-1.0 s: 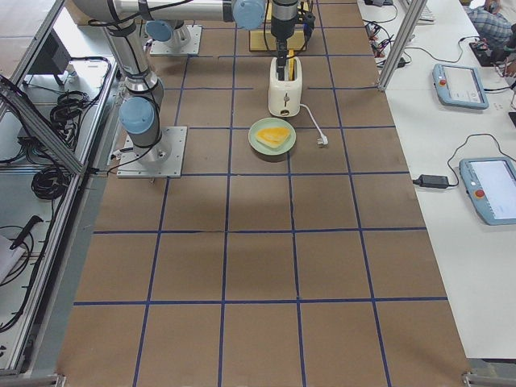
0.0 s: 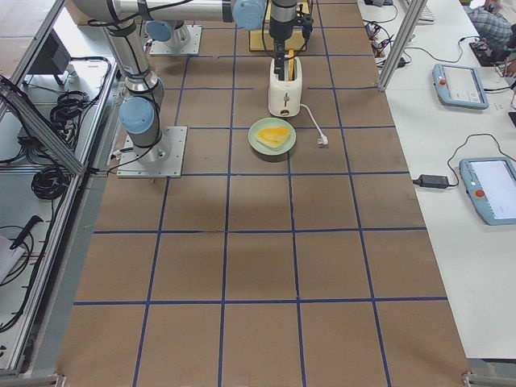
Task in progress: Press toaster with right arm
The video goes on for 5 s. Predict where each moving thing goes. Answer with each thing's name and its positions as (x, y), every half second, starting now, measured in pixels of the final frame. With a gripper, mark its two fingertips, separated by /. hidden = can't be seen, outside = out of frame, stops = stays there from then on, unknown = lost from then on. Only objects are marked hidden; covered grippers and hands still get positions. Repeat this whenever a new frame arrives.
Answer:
black robot gripper: (279, 71)/(279, 66) (280, 68)/(281, 64) (281, 63)/(284, 62) (286, 71)/(289, 71) (289, 80)/(293, 80) (289, 90)/(293, 90) (289, 98)/(292, 98) (288, 100)/(291, 100) (288, 102)/(290, 102) (287, 104)/(289, 104) (286, 106)/(288, 106)

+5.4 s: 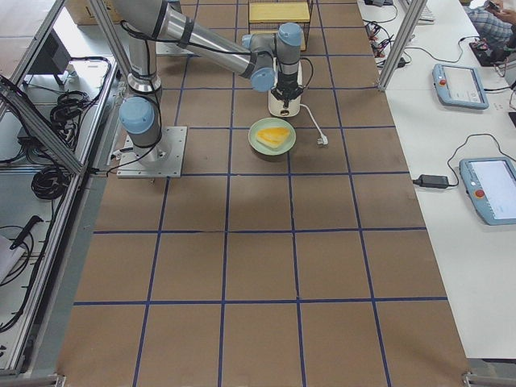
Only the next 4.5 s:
black robot gripper: (285, 107)/(287, 107) (285, 108)/(287, 108) (285, 109)/(287, 109) (285, 110)/(287, 110) (285, 108)/(287, 108) (286, 95)/(288, 95) (286, 82)/(290, 82) (285, 65)/(288, 64) (283, 58)/(285, 57) (282, 57)/(283, 55)

